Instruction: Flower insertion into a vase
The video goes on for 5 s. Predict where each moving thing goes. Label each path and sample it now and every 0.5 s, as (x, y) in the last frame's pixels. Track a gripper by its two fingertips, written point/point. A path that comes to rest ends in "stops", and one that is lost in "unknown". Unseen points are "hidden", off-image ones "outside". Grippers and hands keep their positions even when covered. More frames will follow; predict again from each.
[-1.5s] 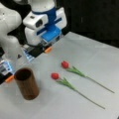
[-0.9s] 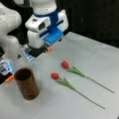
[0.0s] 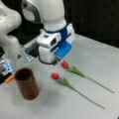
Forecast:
red tulip: (76, 90) (76, 90) (76, 90) (76, 90) (76, 90) (76, 90) (76, 90) (76, 90) (76, 90) (76, 90) (74, 86)
gripper: (56, 63)/(66, 53) (60, 69)/(69, 58) (60, 69)/(70, 58) (62, 74)/(71, 63) (65, 81)/(74, 70) (69, 88)/(78, 77) (69, 94)/(78, 82) (70, 96)/(78, 85) (71, 97)/(79, 86) (72, 97)/(79, 87) (75, 93)/(76, 91)

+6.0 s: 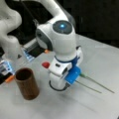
red tulip: (70, 78) (66, 65) (64, 59) (61, 55) (57, 47) (48, 40) (30, 36) (13, 41) (5, 51) (3, 54) (6, 52)
gripper: (69, 78)/(69, 78) (65, 66)/(66, 66) (63, 60)/(64, 60) (60, 56)/(61, 56) (57, 50)/(57, 49) (48, 42)/(48, 42) (30, 38)/(30, 37) (10, 41)/(11, 41) outside outside outside

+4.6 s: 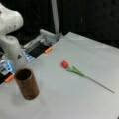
red tulip: (3, 54) (7, 52) (6, 52) (5, 52) (4, 52) (4, 52) (4, 52) (5, 52) (5, 54) (7, 55) (9, 56)
gripper: outside outside outside outside outside outside outside (0, 47)/(1, 47) (1, 50)/(2, 49) (3, 53)/(4, 53) (6, 55)/(6, 55)

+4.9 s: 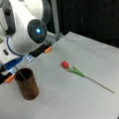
red tulip: (8, 56) (12, 58) (16, 61) (21, 65) (24, 62) stops
gripper: (5, 55)/(6, 54) (10, 57)/(10, 57) (15, 61)/(15, 61) (17, 64)/(19, 63) (13, 68)/(23, 60) (11, 62)/(26, 52) (20, 52)/(35, 43) (31, 54)/(45, 43) (42, 49)/(54, 39) (56, 43)/(66, 34) (61, 48)/(71, 38)

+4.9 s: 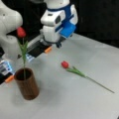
gripper: (60, 46)/(70, 37) (68, 51)/(77, 42) (71, 56)/(81, 46) (73, 62)/(83, 52) (75, 65)/(83, 55) (77, 68)/(86, 59) (79, 71)/(87, 62) (80, 76)/(87, 66) (79, 78)/(87, 69) (79, 82)/(87, 72) (82, 78)/(84, 75)

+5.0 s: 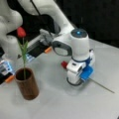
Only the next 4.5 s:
red tulip: (24, 61) (24, 61) (24, 61) (24, 61) (24, 61) (24, 61) (24, 61) (17, 61) (14, 62) (11, 63)
red tulip: (86, 77) (86, 76) (82, 65) (77, 56) (72, 47) (64, 38) (47, 37) (27, 36) (17, 39) (7, 42)
gripper: (82, 78)/(84, 75) (83, 76)/(83, 75) (80, 66)/(81, 65) (74, 56)/(74, 55) (69, 47)/(69, 46) (60, 39)/(61, 38) (45, 38)/(46, 38) (24, 38)/(25, 37) (5, 39)/(6, 39) outside

